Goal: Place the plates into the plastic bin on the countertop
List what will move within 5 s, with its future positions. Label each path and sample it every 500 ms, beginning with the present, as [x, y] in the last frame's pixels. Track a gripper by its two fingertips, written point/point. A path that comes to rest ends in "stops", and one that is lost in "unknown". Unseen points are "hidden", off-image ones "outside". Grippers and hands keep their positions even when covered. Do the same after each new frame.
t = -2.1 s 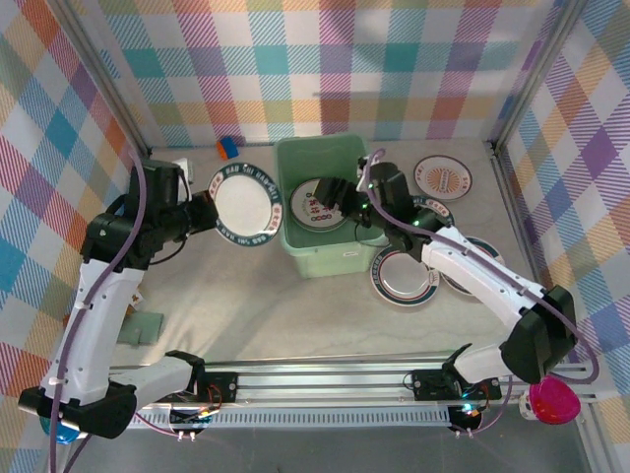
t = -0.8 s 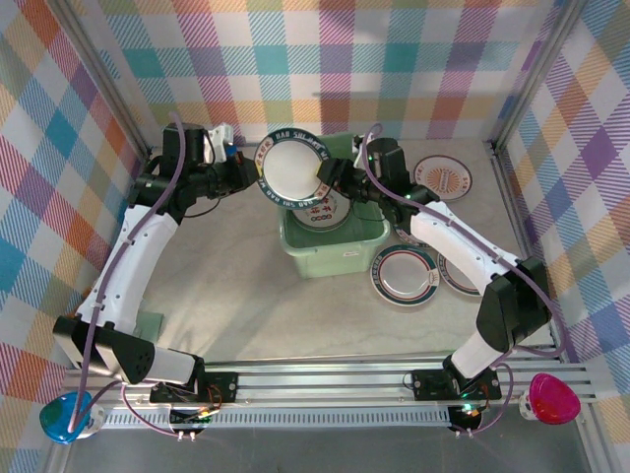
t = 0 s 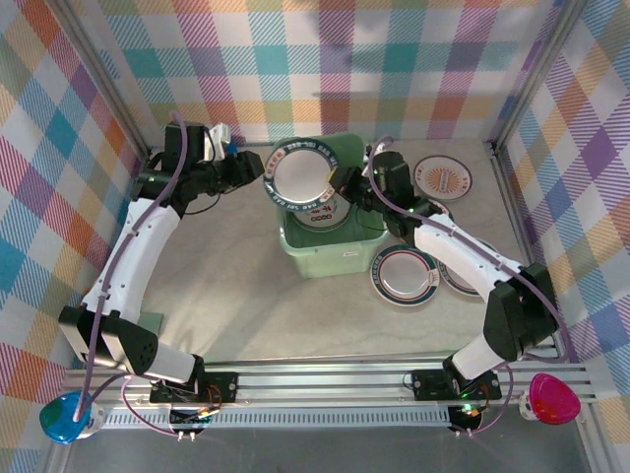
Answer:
white plate with green lettered rim: [302, 174] [327, 171] [326, 181] [324, 190] [321, 195] [321, 198] [320, 201] stops
robot's left gripper: [250, 174]/[263, 167] [253, 170]/[268, 162] [253, 180]/[267, 172] [252, 186]/[267, 178] [252, 190]/[267, 183] [251, 192]/[266, 185] stops
robot's right gripper: [332, 175]/[333, 176] [352, 170]/[353, 171] [348, 184]/[349, 185] [339, 192]/[340, 193] [336, 197]/[337, 198] [334, 200]/[336, 203] [327, 189]/[342, 210] [319, 193]/[340, 218] [315, 190]/[339, 212] [321, 182]/[348, 204] [328, 171]/[360, 191]

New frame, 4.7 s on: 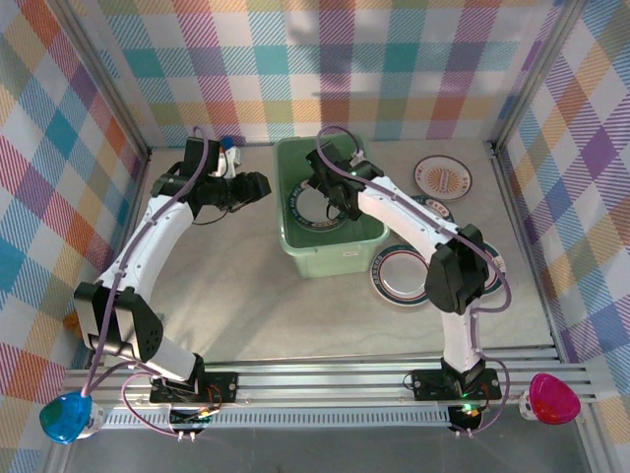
white plate with green and red rim: [405, 275] [405, 275] [405, 275] [405, 275] [405, 275] [405, 275] [406, 274] [410, 273] [414, 272] [424, 261] [451, 198]
robot's left gripper: [254, 197]/[268, 190] [251, 198]/[266, 190] [266, 222]/[283, 217] [258, 220]/[276, 215] stops
robot's right gripper: [325, 181]/[353, 203] [344, 171]/[377, 189] [429, 231]/[455, 251] [427, 273]/[445, 294] [421, 275]/[437, 294] [421, 277]/[435, 293] [421, 281]/[432, 293] [427, 287]/[429, 290] [433, 280]/[434, 282] [447, 275]/[447, 276] [483, 221]/[483, 222]

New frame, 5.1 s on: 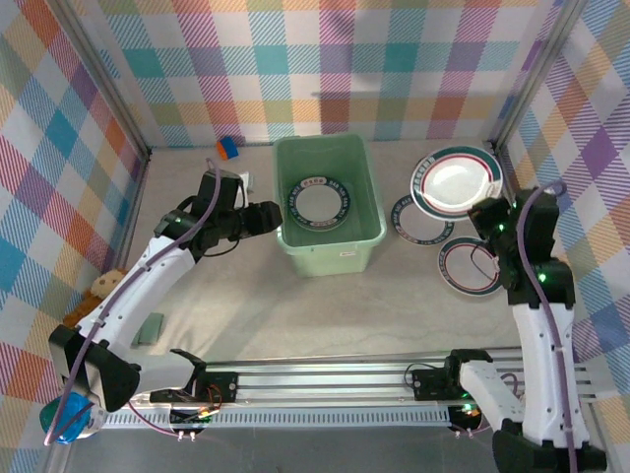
white plate with green and red rim: [457, 183] [358, 163] [346, 172] [333, 182] [322, 190] [319, 193] [317, 196] [318, 200] stops
robot's left gripper: [261, 221]/[279, 216] [255, 211]/[272, 205] [248, 208]/[265, 201] [245, 206]/[262, 199] [247, 206]/[264, 199] [248, 207]/[264, 200] [248, 208]/[264, 202] stops
robot's right gripper: [480, 205]/[480, 205] [389, 172]/[389, 173] [343, 184]/[343, 184] [341, 191]/[341, 191] [339, 195]/[339, 196] [335, 199]/[335, 199] [332, 203]/[332, 204] [330, 203]/[335, 217] [325, 193]/[336, 224] [322, 194]/[335, 223] [318, 181]/[337, 210]

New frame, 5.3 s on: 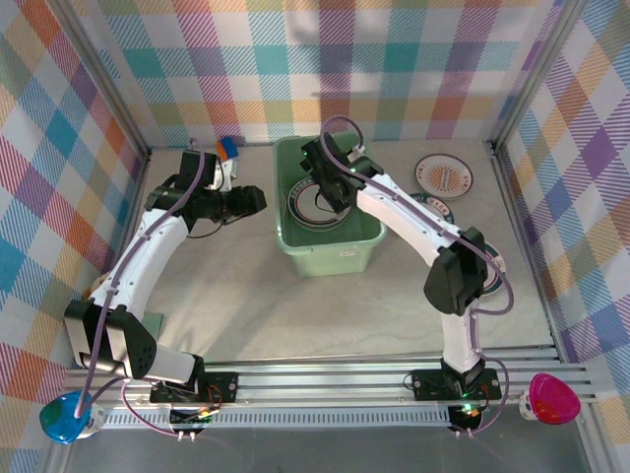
white plate with green and red rim: [471, 266] [471, 266] [471, 266] [471, 266] [471, 266] [471, 266] [471, 266] [471, 266] [471, 262] [470, 259] [473, 252]
robot's left gripper: [247, 210]/[263, 203] [244, 210]/[261, 203] [250, 214]/[267, 208] [250, 216]/[267, 209] [251, 214]/[269, 208] [252, 213]/[270, 206] [256, 215]/[274, 209] stops
robot's right gripper: [315, 165]/[338, 194] [380, 164]/[407, 187] [467, 240]/[480, 267] [480, 261]/[490, 289] [488, 266]/[501, 294] [485, 269]/[497, 297] [485, 271]/[495, 297] [488, 278]/[495, 296] [490, 283]/[494, 295] [489, 277]/[492, 285] [498, 270]/[498, 271]

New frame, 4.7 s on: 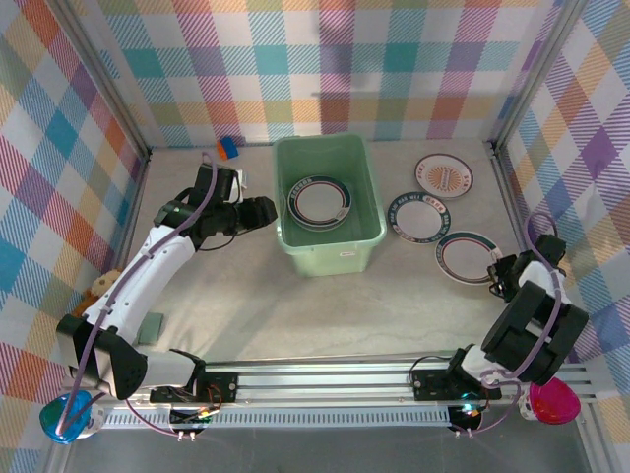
white plate with green and red rim: [470, 257] [476, 249] [478, 213] [427, 171] [347, 170] [326, 180] [323, 187] [320, 195] stops
robot's left gripper: [256, 220]/[274, 214] [254, 218]/[272, 212] [252, 216]/[270, 212] [254, 212]/[272, 208] [254, 199]/[271, 193] [252, 202]/[270, 196] [250, 203]/[267, 197] [251, 207]/[269, 201] stops
robot's right gripper: [492, 275]/[494, 280] [500, 267]/[501, 268] [509, 240]/[509, 240] [468, 185]/[468, 185] [367, 175]/[367, 175] [348, 184]/[348, 184] [340, 194]/[340, 194] [338, 206]/[338, 206] [336, 213]/[337, 214] [333, 208]/[337, 223] [329, 197]/[339, 228]

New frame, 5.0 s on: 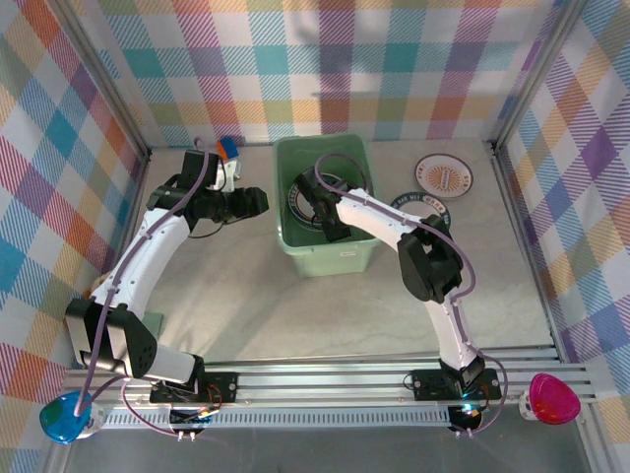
robot's left gripper: [248, 211]/[266, 205] [247, 212]/[264, 206] [246, 216]/[263, 208] [266, 218]/[283, 211] stops
robot's right gripper: [329, 196]/[339, 228] [328, 188]/[344, 218] [332, 157]/[359, 183] [450, 186]/[468, 209] [444, 219]/[458, 240] [439, 215]/[452, 234] [438, 218]/[449, 235] [436, 223]/[447, 240] [430, 221]/[440, 234] [431, 225]/[437, 234] [432, 229]/[433, 230]

